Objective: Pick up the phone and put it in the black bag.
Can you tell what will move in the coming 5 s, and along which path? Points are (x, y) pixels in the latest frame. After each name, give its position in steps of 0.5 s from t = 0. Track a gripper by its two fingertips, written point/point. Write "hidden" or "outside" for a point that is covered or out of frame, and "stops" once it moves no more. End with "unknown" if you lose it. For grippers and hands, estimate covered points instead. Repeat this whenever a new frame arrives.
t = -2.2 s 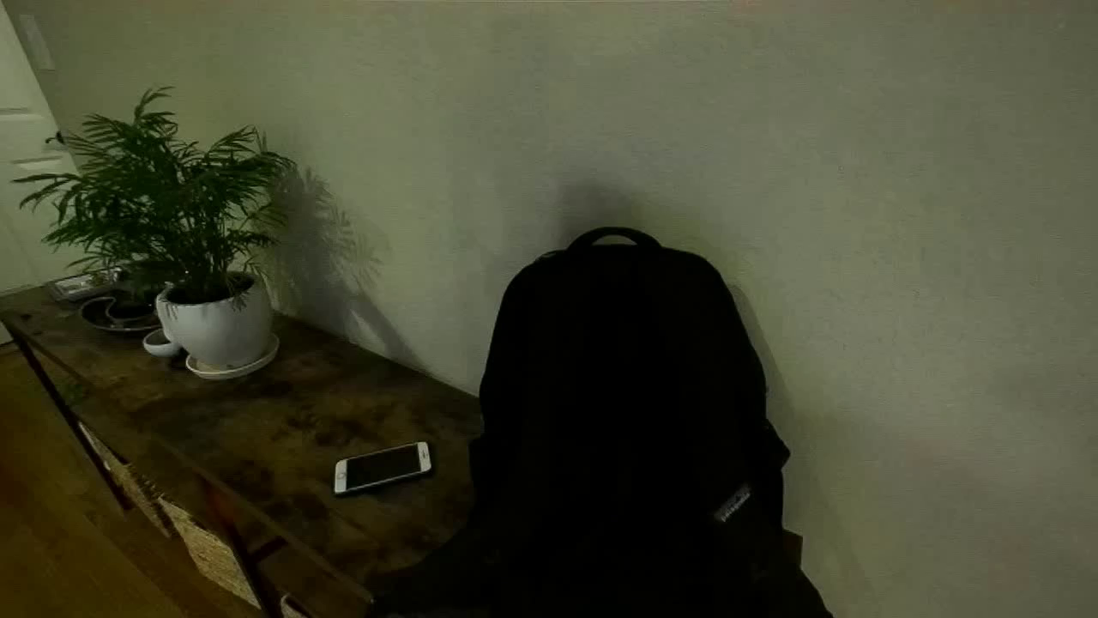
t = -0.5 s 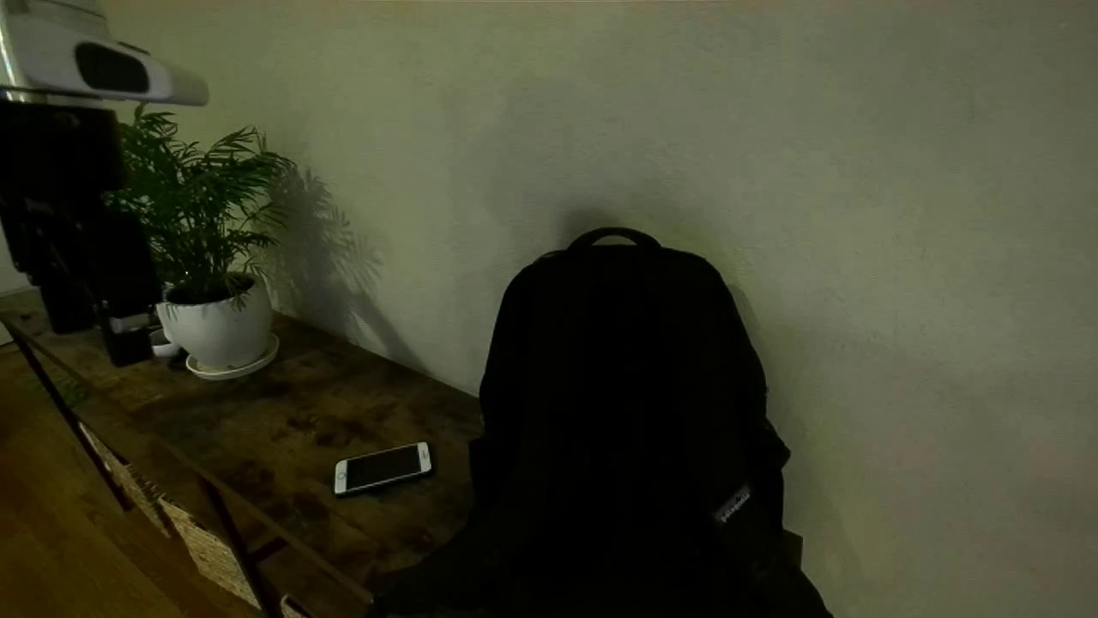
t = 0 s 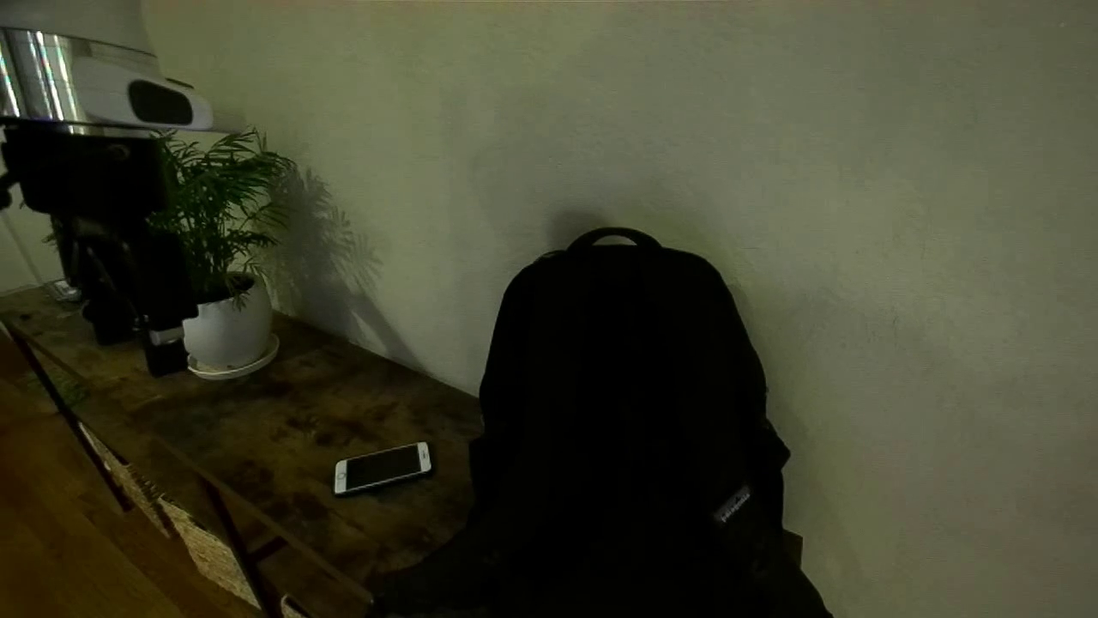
gripper: (174, 366)/(125, 339) (202, 387)/(162, 356) (284, 436)/(262, 395) (350, 450)/(330, 410) (360, 447)/(339, 408) (378, 443)/(358, 405) (389, 459)/(376, 419) (392, 471)/(388, 429) (392, 479)/(389, 437) (391, 477)/(387, 436) (383, 483)/(378, 443)

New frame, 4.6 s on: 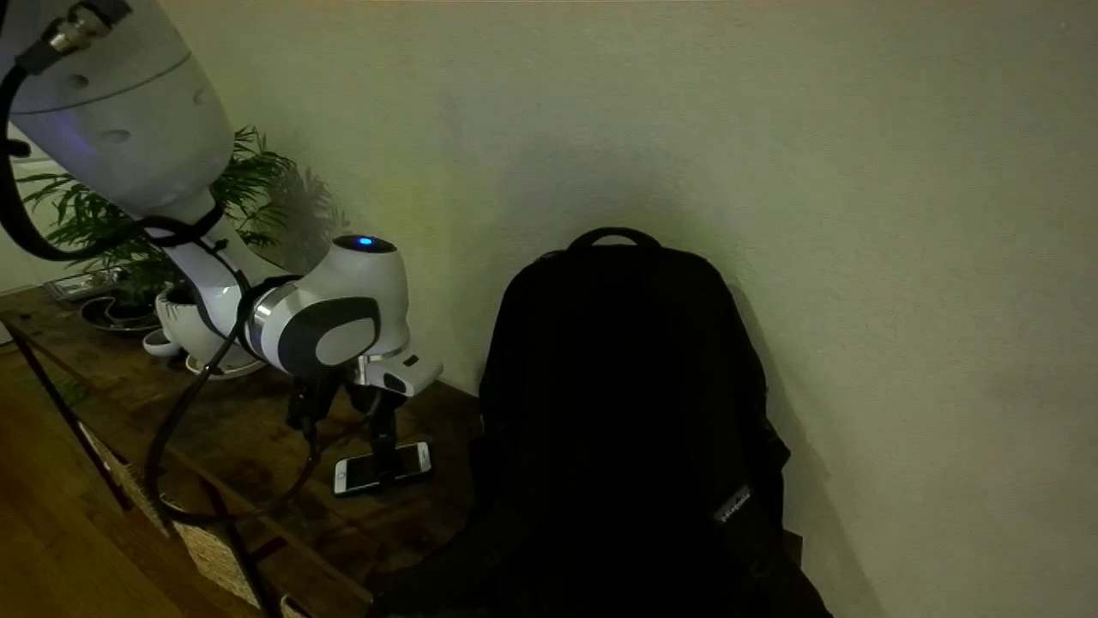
gripper: (389, 478)/(385, 437) (383, 482)/(378, 445) (383, 476)/(379, 451) (380, 486)/(371, 446) (375, 492)/(365, 452) (372, 489)/(365, 459) (373, 483)/(370, 472) (379, 487)/(371, 460) (397, 474)/(384, 435) (402, 470)/(390, 431) (405, 462)/(394, 424)

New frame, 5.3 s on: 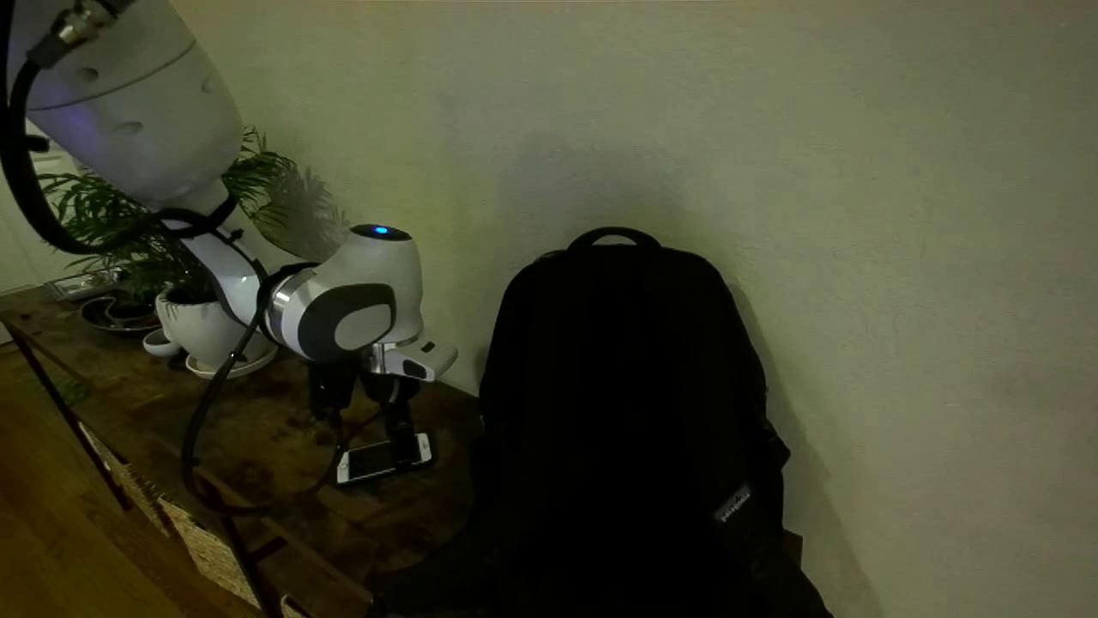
white smartphone: (384, 460) (384, 460) (384, 460) (384, 458) (384, 456) (393, 433) (406, 404) (418, 375) (449, 341) (477, 308) (490, 309)
gripper: (405, 468)/(394, 430) (405, 473)/(395, 436) (401, 479)/(391, 443) (400, 474)/(391, 443) (400, 473)/(391, 443) (400, 452)/(391, 422) (402, 423)/(391, 394) (430, 388)/(414, 363) (470, 346)/(450, 328) (500, 307)/(480, 291) (512, 291)/(493, 276)

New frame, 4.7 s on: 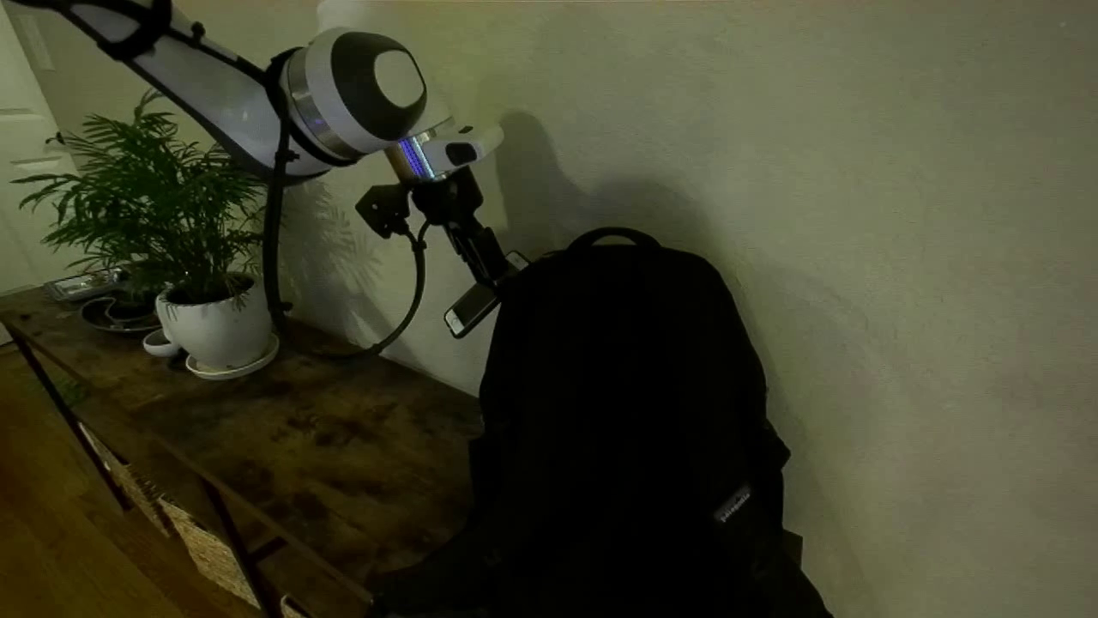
white smartphone: (489, 294) (492, 322) (495, 350) (498, 376) stops
gripper: (507, 297)/(487, 282) (520, 288)/(502, 274) (532, 294)/(519, 277) (492, 314)/(481, 295) (474, 321)/(462, 302) (471, 329)/(455, 313) (477, 352)/(459, 338) (486, 372)/(466, 362) (495, 373)/(474, 368) (497, 378)/(474, 374) (502, 372)/(481, 368)

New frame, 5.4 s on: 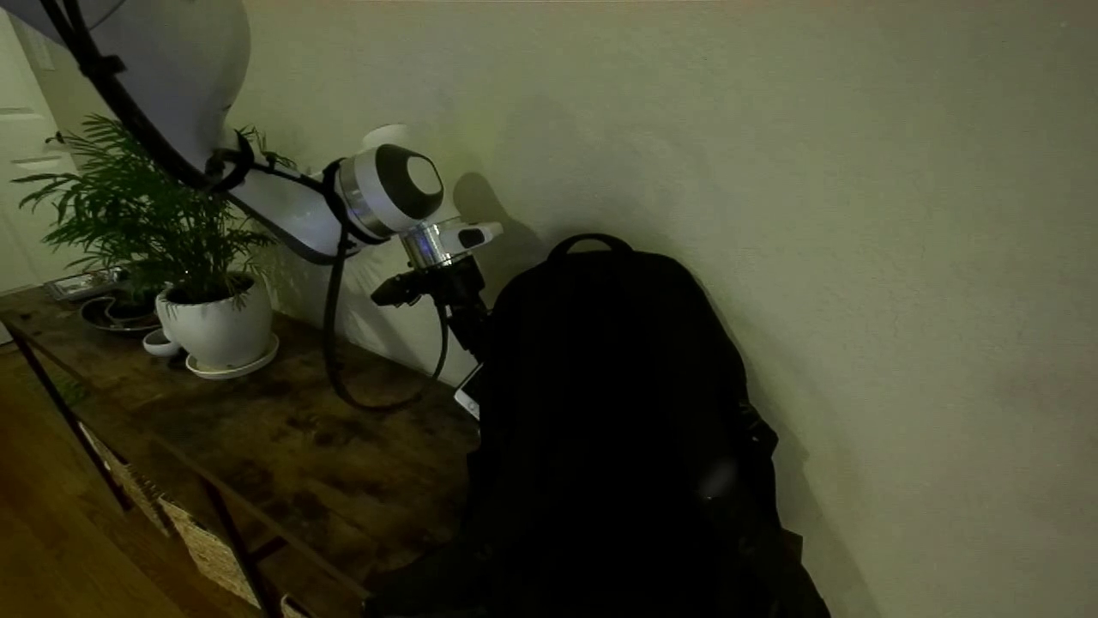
white smartphone: (498, 376) (499, 366) (500, 355) (500, 345) (499, 336) (501, 327) (494, 305) (486, 281) (471, 269) (468, 281) (494, 296)
black backpack: (612, 453) (612, 449) (611, 445) (610, 442) (609, 438) (614, 435) (600, 432) (586, 429) (575, 427) (575, 427) (589, 436)
gripper: (503, 375)/(492, 373) (503, 375)/(500, 375) (509, 361)/(505, 360) (505, 338)/(503, 337) (507, 331)/(506, 330) (510, 324)/(511, 322) (508, 315)/(510, 313) (493, 294)/(494, 292) (475, 270)/(474, 268) (472, 280)/(471, 279) (504, 287)/(503, 286)

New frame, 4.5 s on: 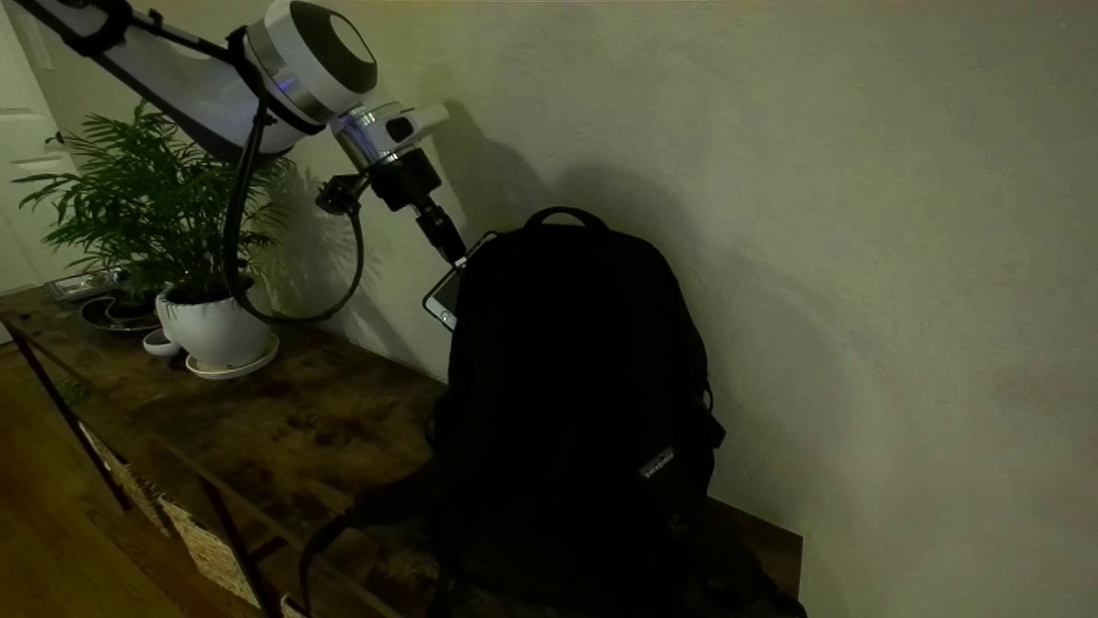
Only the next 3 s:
white smartphone: (468, 282) (496, 297) (516, 309) hidden hidden hidden hidden
black backpack: (575, 427) (591, 436) stops
gripper: (474, 281)/(472, 280) (507, 288)/(505, 287) (535, 311)/(533, 310) (550, 354)/(547, 352) (544, 341)/(535, 331) (489, 293)/(478, 276) (418, 285)/(402, 263)

